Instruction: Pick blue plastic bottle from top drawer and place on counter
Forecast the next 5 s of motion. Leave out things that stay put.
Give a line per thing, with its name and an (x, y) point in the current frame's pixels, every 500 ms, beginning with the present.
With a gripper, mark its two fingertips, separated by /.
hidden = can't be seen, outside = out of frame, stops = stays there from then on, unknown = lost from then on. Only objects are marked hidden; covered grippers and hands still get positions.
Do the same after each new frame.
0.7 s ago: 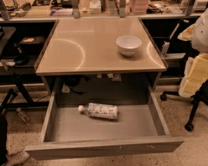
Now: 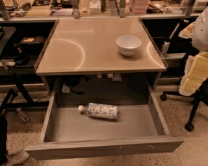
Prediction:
robot gripper with yellow fingers: (184, 93)/(180, 35) (167, 102)/(165, 50) (149, 110)/(150, 65) (141, 114)/(143, 71) (120, 122)/(123, 84) (116, 124)/(120, 88) (109, 123)/(113, 89) (102, 121)/(107, 90) (100, 120)/(105, 91) (100, 126)/(106, 98) (100, 126)/(105, 103)

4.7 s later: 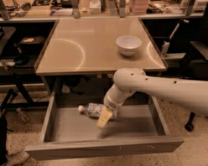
clear plastic bottle with blue and white label: (99, 111) (98, 112) (98, 113) (97, 113) (96, 110) (95, 103) (91, 93) (88, 83) (84, 71) (83, 61) (82, 57)
robot gripper with yellow fingers: (100, 127)/(105, 100) (100, 126)/(105, 104) (101, 124)/(105, 108) (101, 123)/(105, 111) (101, 119)/(104, 107) (100, 113)/(103, 100) (96, 103)/(100, 90) (93, 93)/(97, 80) (89, 80)/(92, 67) (87, 70)/(90, 58) (86, 65)/(88, 53)

